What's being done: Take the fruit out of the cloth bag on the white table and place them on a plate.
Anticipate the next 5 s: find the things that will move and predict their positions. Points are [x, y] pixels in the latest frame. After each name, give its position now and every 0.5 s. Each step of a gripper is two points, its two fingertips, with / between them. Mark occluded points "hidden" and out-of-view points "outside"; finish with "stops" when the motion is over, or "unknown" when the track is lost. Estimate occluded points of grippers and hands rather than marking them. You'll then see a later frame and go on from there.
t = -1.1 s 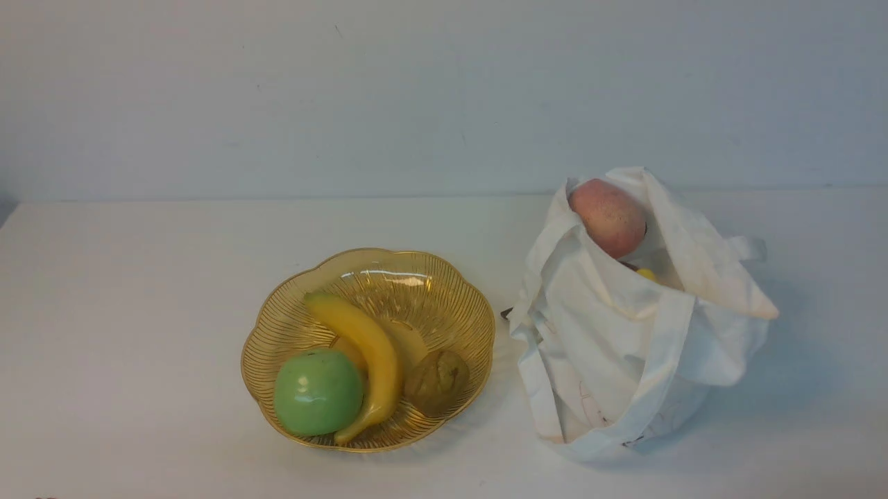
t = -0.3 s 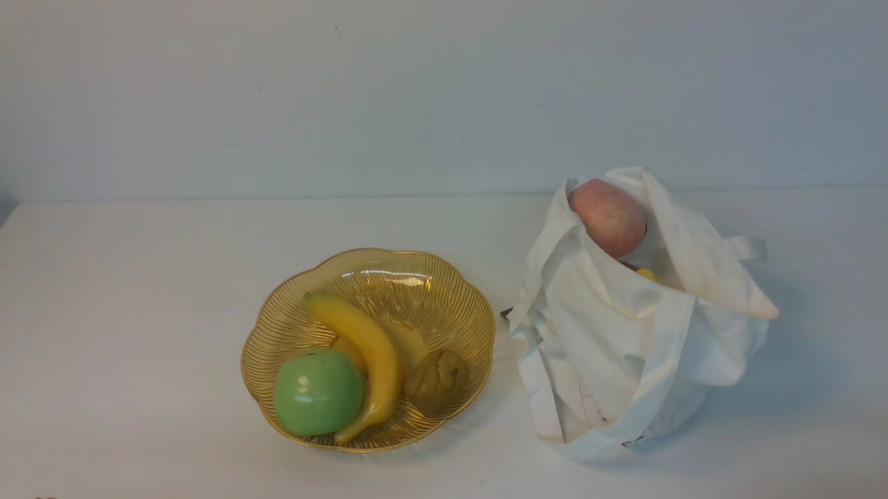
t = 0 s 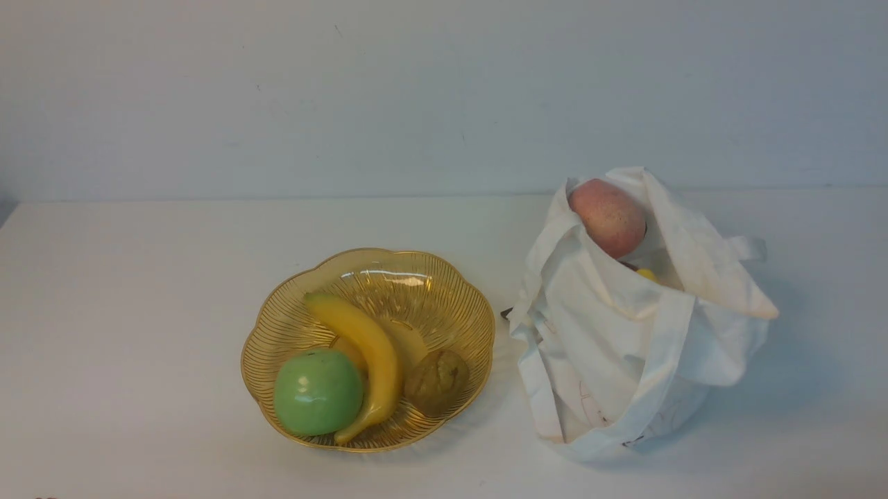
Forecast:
pink peach: [608, 218] [608, 218] [608, 218] [608, 218] [608, 218] [608, 219] [599, 224] [589, 216] [557, 220] [500, 248] [443, 277]
white cloth bag: [634, 319] [634, 319] [634, 319] [634, 319] [634, 319] [634, 319] [628, 322] [621, 315] [618, 305] [615, 302] [613, 299]
robot's right gripper: outside outside outside [721, 166]/[722, 166] [617, 167]/[618, 167] [593, 201]/[638, 184] [576, 226]/[626, 211] [572, 237]/[616, 224] [595, 144]/[647, 130] [498, 107]/[546, 98] [392, 273]/[433, 255]

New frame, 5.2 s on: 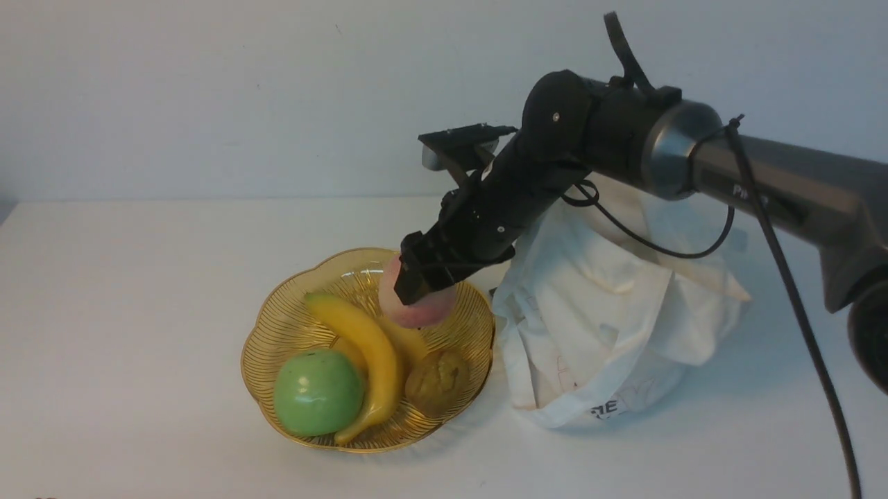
pink peach: [416, 290] [402, 286] [389, 282] [389, 284] stops
robot's right gripper: [405, 292]/[445, 274] [422, 292]/[475, 267] outside outside outside outside outside outside stops

